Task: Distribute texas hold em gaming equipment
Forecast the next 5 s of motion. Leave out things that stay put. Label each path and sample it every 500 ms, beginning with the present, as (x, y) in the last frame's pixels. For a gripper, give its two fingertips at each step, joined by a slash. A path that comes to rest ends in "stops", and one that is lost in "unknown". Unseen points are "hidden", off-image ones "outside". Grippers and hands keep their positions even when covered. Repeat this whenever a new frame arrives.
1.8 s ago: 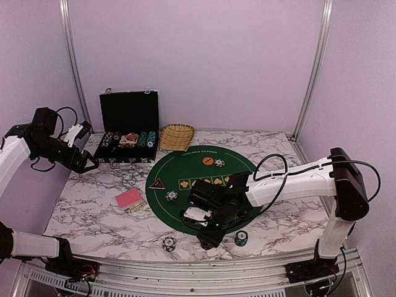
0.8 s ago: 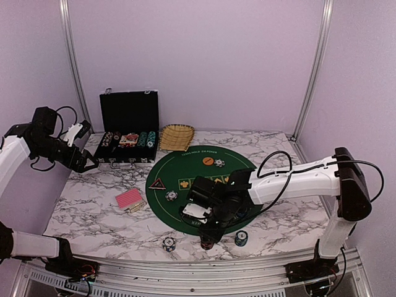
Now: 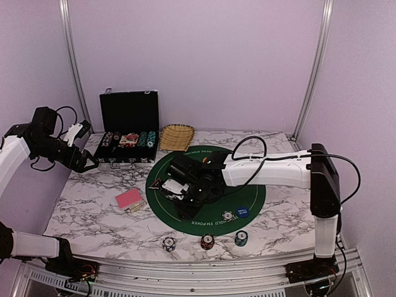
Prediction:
robot's right gripper: (179, 218)/(185, 210) (172, 215)/(178, 209) (170, 214)/(177, 208) (168, 215)/(179, 205) (174, 205)/(190, 191) (198, 226)/(213, 208) (202, 245)/(215, 226) (203, 249)/(213, 233) (204, 247)/(211, 236) (204, 246)/(210, 237) (202, 241)/(208, 232)

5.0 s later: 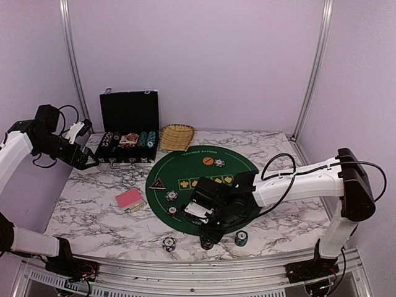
red and black poker chips: (207, 236) hidden hidden hidden hidden (231, 165) stops
robot's right gripper: (202, 241)/(208, 232) (211, 182)/(220, 178) (228, 165)/(237, 163) (227, 166)/(234, 164) (226, 165)/(238, 162) (228, 163)/(241, 159) (226, 221)/(244, 207) (231, 239)/(245, 225) (233, 239)/(244, 229) stops

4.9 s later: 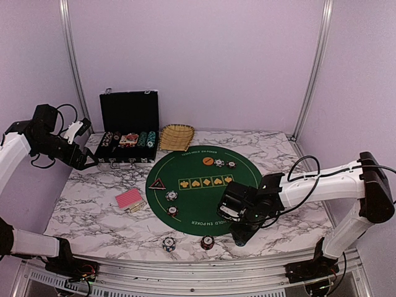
green and blue poker chips: (241, 236) (233, 222) hidden (202, 168) stops
robot's right gripper: (235, 239)/(243, 232) (230, 229)/(238, 221) (206, 178)/(214, 173) (195, 168)/(203, 165) (197, 169)/(206, 165) (196, 168)/(208, 162) (194, 157)/(210, 149) (227, 228)/(244, 214) (233, 236)/(248, 224) (235, 239)/(246, 230) (237, 238)/(245, 232)

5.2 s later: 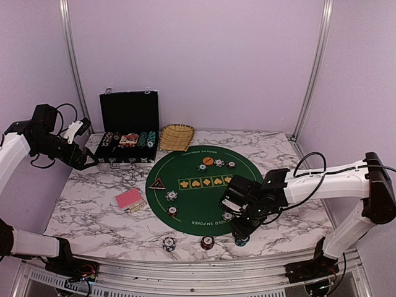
green and blue poker chips: (239, 233) hidden hidden hidden (189, 218) stops
robot's right gripper: (234, 236)/(242, 229) (206, 219)/(215, 213) (184, 217)/(191, 211) (181, 220)/(189, 213) (180, 220)/(192, 210) (210, 219)/(225, 205) (234, 236)/(253, 221) (232, 241)/(249, 228) (234, 242)/(246, 233) (236, 243)/(245, 236) (235, 238)/(243, 232)

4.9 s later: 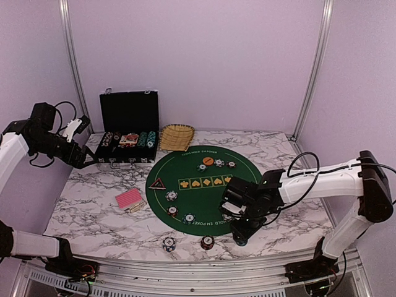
green and blue poker chips: (240, 236) (244, 212) (250, 202) hidden hidden hidden hidden hidden hidden (250, 202) (250, 202)
green and blue poker chips: (241, 239) (241, 239) (241, 239) (241, 239) (241, 239) (241, 239) (241, 239) (242, 236) (246, 215) (249, 197) (250, 197)
robot's left gripper: (82, 152)/(97, 161) (82, 152)/(97, 161) (82, 152)/(97, 160) (82, 152)/(97, 161) (82, 152)/(97, 161) (82, 152)/(97, 161) (82, 152)/(97, 161) (82, 152)/(97, 161) (82, 153)/(97, 162) (87, 164)/(101, 175) (89, 168)/(102, 181)
robot's right gripper: (235, 239)/(243, 233) (239, 216)/(247, 211) (245, 201)/(253, 197) (243, 203)/(256, 197) (239, 203)/(256, 194) (233, 238)/(249, 225) (235, 243)/(246, 234) (237, 242)/(245, 236) (239, 221)/(247, 215) (246, 199)/(254, 196) (245, 199)/(255, 195)

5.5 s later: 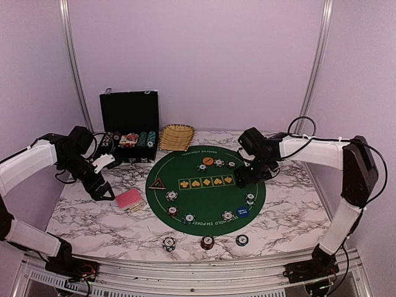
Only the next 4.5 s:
red-backed card deck: (129, 199) (129, 199) (129, 199) (129, 199) (129, 199) (129, 199) (130, 197) (130, 197) (128, 194) (130, 188)
robot's left gripper: (104, 183)/(114, 199) (114, 188)/(124, 206) (117, 191)/(126, 209) (118, 194)/(127, 212) (118, 195)/(126, 213) (119, 195)/(127, 213) (120, 197)/(126, 211) (120, 197)/(125, 210) (118, 195)/(123, 208) (119, 189)/(124, 202)
robot's right gripper: (237, 185)/(255, 180) (190, 166)/(209, 163) (161, 181)/(179, 179) (166, 187)/(185, 184) (170, 187)/(189, 184) (175, 188)/(193, 187) (177, 191)/(195, 190) (177, 190)/(193, 190) stops

